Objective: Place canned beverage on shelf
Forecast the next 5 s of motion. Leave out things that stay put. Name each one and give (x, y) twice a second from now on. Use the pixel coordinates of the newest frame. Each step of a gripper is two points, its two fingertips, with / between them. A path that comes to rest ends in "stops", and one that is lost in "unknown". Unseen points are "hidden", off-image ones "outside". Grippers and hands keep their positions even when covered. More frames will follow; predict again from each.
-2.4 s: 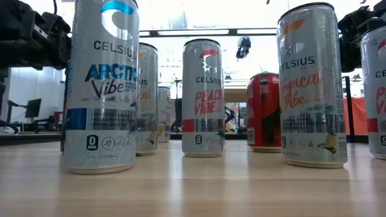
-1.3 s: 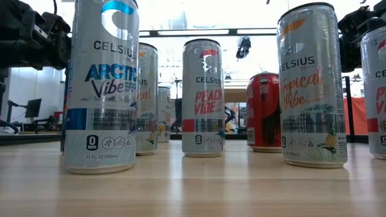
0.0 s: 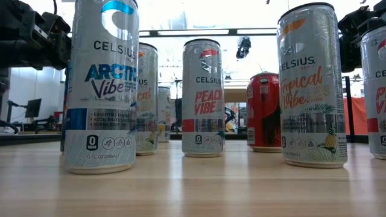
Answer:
robot's left gripper: (102, 54)/(102, 54) (101, 37)/(101, 37) outside (109, 24)/(109, 24) (116, 37)/(116, 37) (115, 27)/(115, 27) stops
robot's right gripper: (299, 70)/(299, 70) (299, 70)/(299, 70) (295, 45)/(295, 45) (281, 27)/(281, 27) (253, 21)/(253, 21) (218, 26)/(218, 26) (200, 48)/(200, 48) (191, 59)/(191, 59) (193, 54)/(193, 54) (193, 53)/(193, 53) (192, 51)/(199, 51)

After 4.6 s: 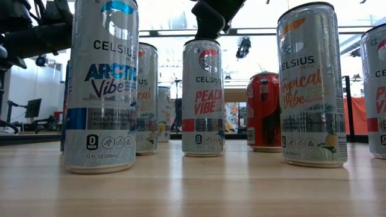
silver and pink Celsius can: (212, 112) (212, 112) (212, 112) (212, 112) (212, 112) (210, 102) (201, 56) (215, 40) (227, 49) (228, 62) (228, 63)
robot's right gripper: (192, 53)/(193, 52) (198, 47)/(202, 51) (208, 52)/(212, 59) (208, 67)/(213, 73) (201, 81)/(208, 86) (199, 75)/(205, 79) (192, 32)/(199, 40) (208, 9)/(214, 17) (223, 35)/(228, 40) (222, 47)/(227, 51) (220, 47)/(226, 52)

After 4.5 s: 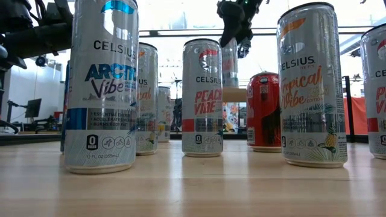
silver and pink Celsius can: (228, 62) (228, 63) (227, 63) (227, 63) (227, 63) (224, 64) (220, 65) (218, 66) (217, 67) hidden hidden
robot's left gripper: (115, 29)/(115, 29) (115, 29)/(115, 29) (115, 29)/(115, 29) (115, 29)/(115, 29) (115, 29)/(115, 29) (115, 29)/(115, 29) (115, 29)/(115, 29) (115, 29)/(115, 29) (121, 21)/(121, 21) (151, 29)/(151, 29) (152, 33)/(152, 33)
robot's right gripper: (222, 47)/(227, 51) (220, 47)/(226, 52) (219, 28)/(227, 34) (240, 22)/(243, 29) (240, 53)/(240, 54) (230, 67)/(230, 67) (225, 66)/(225, 66) (222, 77)/(222, 77) (229, 69)/(229, 70) (222, 67)/(222, 67) (218, 70)/(218, 71)

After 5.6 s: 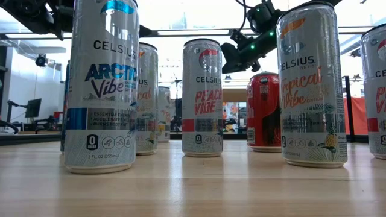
robot's left gripper: (152, 34)/(152, 34) (152, 34)/(152, 34) (152, 34)/(152, 34) (152, 34)/(152, 34) (152, 34)/(152, 34) (152, 34)/(152, 34) (152, 34)/(152, 34) (152, 34)/(152, 34) (152, 33)/(152, 33) (152, 32)/(152, 32) (154, 6)/(154, 6)
robot's right gripper: (221, 72)/(221, 72) (227, 77)/(227, 77) (221, 82)/(222, 82) (218, 83)/(218, 83) (215, 79)/(215, 79) (212, 74)/(212, 74) (212, 74)/(212, 75) (213, 77)/(213, 77) (213, 78)/(213, 78) (213, 69)/(213, 69) (217, 32)/(217, 32)

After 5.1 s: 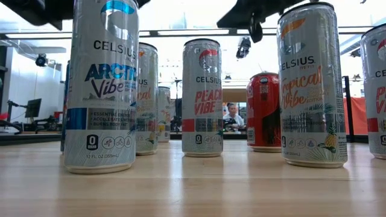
silver and pink Celsius can: hidden hidden hidden hidden hidden hidden hidden hidden hidden (135, 40) (143, 35)
robot's left gripper: outside (119, 56)/(119, 56) (124, 79)/(124, 79) (124, 87)/(129, 86) (128, 89)/(134, 87) (128, 90)/(134, 89) (127, 99)/(134, 99) (126, 107)/(132, 107) (122, 101)/(127, 101) (131, 57)/(134, 52) (144, 25)/(144, 16)
robot's right gripper: (216, 24)/(216, 24) (220, 8)/(220, 8) (221, 11)/(221, 11) (222, 12)/(222, 13) (222, 12)/(222, 13) (222, 12)/(222, 13) (222, 13)/(222, 13) (222, 14)/(222, 14) (222, 15)/(222, 15) (205, 20)/(205, 20) (170, 22)/(170, 22)

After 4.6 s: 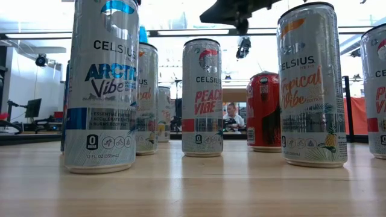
silver and pink Celsius can: (135, 40) (145, 33) (152, 29) (155, 27) (159, 27) (161, 28) (186, 25) (230, 34) (253, 53) (256, 62) (256, 64)
robot's left gripper: (136, 47)/(138, 40) (143, 24)/(144, 15) (142, 24)/(143, 15) (148, 19)/(149, 10) (152, 20)/(154, 9) (154, 14)/(155, 2) outside (149, 8)/outside stops
robot's right gripper: (198, 19)/(198, 20) (165, 24)/(165, 24) (160, 25)/(167, 30) (151, 15)/(163, 27) (148, 29)/(160, 36) (151, 30)/(160, 35) (175, 29)/(183, 33) (223, 35)/(232, 40) (244, 55)/(254, 58) (246, 67)/(257, 68) (243, 71)/(258, 73)

